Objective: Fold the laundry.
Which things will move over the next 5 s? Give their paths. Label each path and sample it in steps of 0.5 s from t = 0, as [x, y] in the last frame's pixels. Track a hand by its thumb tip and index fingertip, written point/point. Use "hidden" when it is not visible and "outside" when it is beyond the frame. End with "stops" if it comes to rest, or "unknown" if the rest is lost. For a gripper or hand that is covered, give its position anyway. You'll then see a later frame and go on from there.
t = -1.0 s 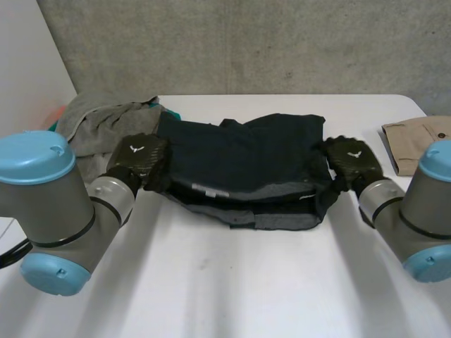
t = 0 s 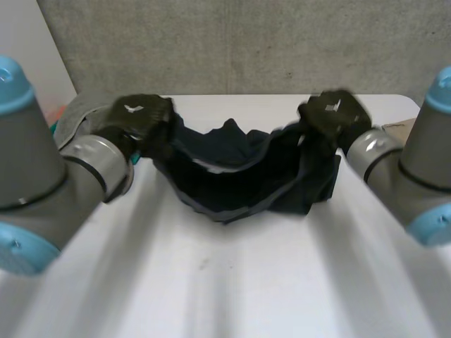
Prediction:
dark navy shorts: [247, 169] [277, 177] [289, 180] [289, 177] [283, 160] [231, 102] [213, 161] [207, 201] [203, 202] [199, 202] [199, 201]
left black-gloved robot hand: [163, 154]/[173, 129] [276, 221]/[297, 153] [232, 206]/[258, 139] [180, 195]/[205, 146] [183, 189]/[201, 158] outside [154, 87]/[156, 18] [138, 145]/[155, 86] [113, 184]/[134, 137] [99, 194]/[112, 155] [116, 247]/[137, 205]
right black-gloved robot hand: [312, 146]/[301, 121] [352, 127]/[347, 73] [362, 188]/[351, 122] [335, 225]/[322, 183] [321, 169]/[310, 139] outside [304, 96]/[311, 25] [308, 183]/[294, 119] [300, 255]/[275, 198] [287, 270]/[265, 218] [290, 256]/[270, 215]

